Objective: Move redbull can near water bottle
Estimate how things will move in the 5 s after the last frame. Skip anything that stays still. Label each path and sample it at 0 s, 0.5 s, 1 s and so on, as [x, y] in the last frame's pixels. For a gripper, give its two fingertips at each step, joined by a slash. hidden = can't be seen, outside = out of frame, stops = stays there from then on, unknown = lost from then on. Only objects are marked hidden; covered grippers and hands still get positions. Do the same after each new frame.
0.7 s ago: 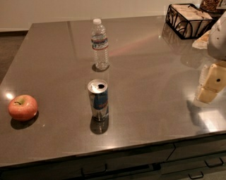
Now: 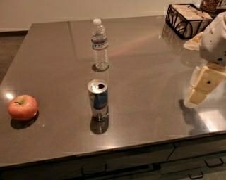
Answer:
blue and silver Red Bull can: [99, 100] [99, 100] [99, 100] [99, 100] [99, 100] [99, 100] [101, 96] [104, 90] [110, 80] [115, 68] [119, 59]
robot gripper: [188, 104]/[184, 46] [163, 107]/[160, 52] [137, 110]/[137, 58] [120, 116]/[119, 62] [106, 123]/[104, 67] [99, 121]/[97, 73] [99, 111]/[98, 73] [102, 97]/[103, 72] [107, 83]/[109, 64] [112, 70]/[115, 55] [116, 60]/[119, 47]

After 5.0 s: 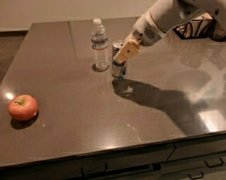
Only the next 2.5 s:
blue and silver Red Bull can: [119, 59] [118, 58] [116, 56] [114, 57] stops
robot gripper: [116, 60]/[119, 47] [114, 58]/[117, 46] [112, 56]/[115, 44] [110, 57]/[114, 45] [108, 61]/[114, 44] [106, 64]/[114, 42]

